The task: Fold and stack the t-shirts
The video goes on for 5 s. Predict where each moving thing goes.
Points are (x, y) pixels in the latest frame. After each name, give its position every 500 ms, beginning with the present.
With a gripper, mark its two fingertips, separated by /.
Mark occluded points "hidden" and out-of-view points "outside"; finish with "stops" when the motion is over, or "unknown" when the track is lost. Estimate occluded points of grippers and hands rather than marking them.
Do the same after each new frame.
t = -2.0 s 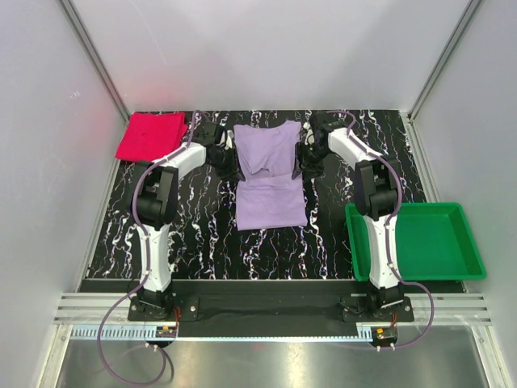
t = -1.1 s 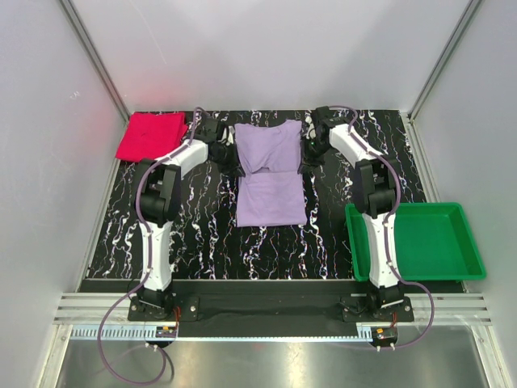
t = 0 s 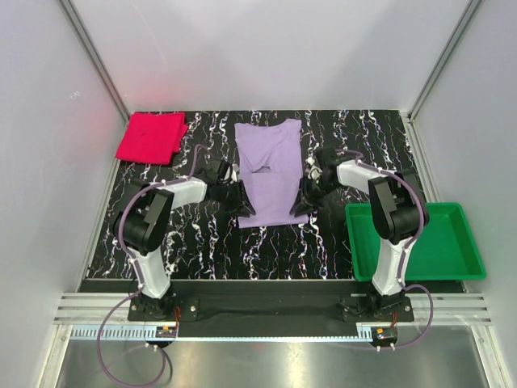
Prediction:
purple t-shirt: (271, 174) (267, 191) (264, 192) (264, 192) (264, 193) (264, 194) (264, 196) (264, 197) (263, 182) (265, 172) (266, 169)
robot's left gripper: (249, 214)/(254, 212) (241, 234)/(248, 231) (220, 239)/(236, 234) (227, 250)/(239, 244) (230, 248)/(239, 241) (236, 245)/(236, 245) (230, 256)/(230, 256) (230, 227)/(230, 227) (231, 156)/(231, 156) (234, 149)/(236, 148) (218, 139)/(222, 137)
robot's right gripper: (291, 213)/(295, 215) (289, 240)/(294, 242) (295, 240)/(311, 244) (296, 242)/(309, 248) (294, 240)/(303, 245) (299, 243)/(299, 243) (301, 252)/(301, 252) (302, 230)/(302, 230) (296, 159)/(296, 159) (296, 151)/(297, 151) (305, 146)/(312, 150)

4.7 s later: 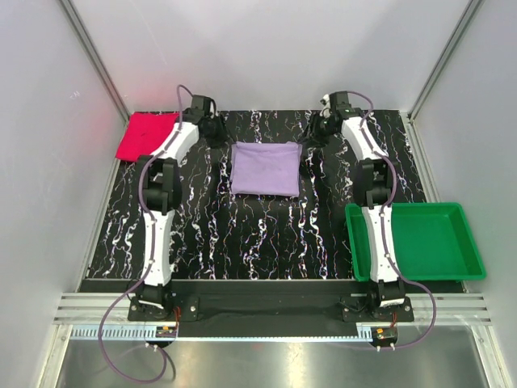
purple t-shirt: (266, 169) (266, 169) (266, 169) (268, 160) (273, 155) stops
robot's left gripper: (226, 145)/(233, 141) (243, 140)/(244, 139) (263, 152)/(263, 152) (255, 134)/(255, 134) (241, 137)/(243, 135) (205, 134)/(215, 127) (188, 198)/(199, 190) (174, 216)/(186, 200) (165, 226)/(175, 207) (169, 220)/(178, 201) (186, 202)/(191, 180)
robot's right gripper: (299, 143)/(305, 146) (294, 149)/(295, 150) (279, 153)/(279, 153) (285, 141)/(285, 141) (303, 123)/(303, 125) (288, 132)/(306, 137) (253, 168)/(270, 154) (241, 188)/(251, 167) (241, 183)/(249, 163) (244, 178)/(246, 173) (244, 173)/(244, 173)

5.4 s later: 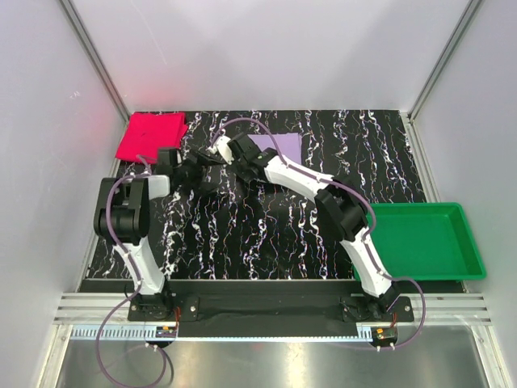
purple t-shirt: (269, 158) (268, 159) (268, 159) (269, 160) (269, 160) (266, 162) (260, 166) (217, 163) (194, 151) (182, 141) (175, 139)
robot's left gripper: (219, 184)/(223, 163) (234, 175)/(239, 155) (243, 174)/(248, 154) (244, 170)/(249, 153) (241, 167)/(247, 149) (239, 158)/(243, 150) (233, 153)/(233, 153) (201, 137)/(201, 137) (181, 115)/(181, 115) (172, 111)/(172, 111) (164, 104)/(164, 104)
robot's right gripper: (245, 173)/(245, 173) (247, 173)/(247, 173) (247, 169)/(247, 169) (247, 171)/(247, 171) (249, 166)/(249, 166) (248, 168)/(248, 168) (255, 175)/(276, 162) (287, 202)/(313, 190) (291, 211)/(316, 199) (290, 209)/(315, 197) (289, 208)/(313, 196)

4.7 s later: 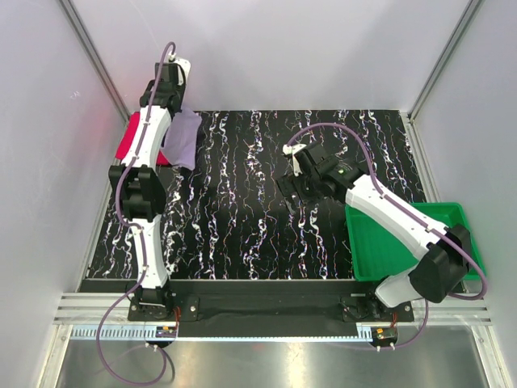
purple t-shirt: (178, 139) (172, 138) (170, 139) (168, 137) (164, 134) (161, 134) (158, 138) (154, 139) (147, 140) stops
robot's left gripper: (168, 104)/(168, 104) (162, 105)/(162, 105) (160, 108)/(160, 108) (152, 106)/(152, 106) (148, 102)/(148, 102) (152, 105)/(152, 105) (143, 105)/(143, 105) (136, 112)/(140, 113) (137, 97)/(152, 99) (188, 124)/(210, 123) (208, 214)/(226, 216)
robot's right gripper: (289, 209)/(313, 197) (288, 206)/(312, 195) (284, 205)/(308, 193) (285, 205)/(309, 194) (285, 205)/(309, 194) (284, 206)/(307, 195) (281, 206)/(305, 196) (280, 206)/(303, 197) (281, 202)/(305, 194) (290, 202)/(315, 197) (309, 229)/(326, 230)

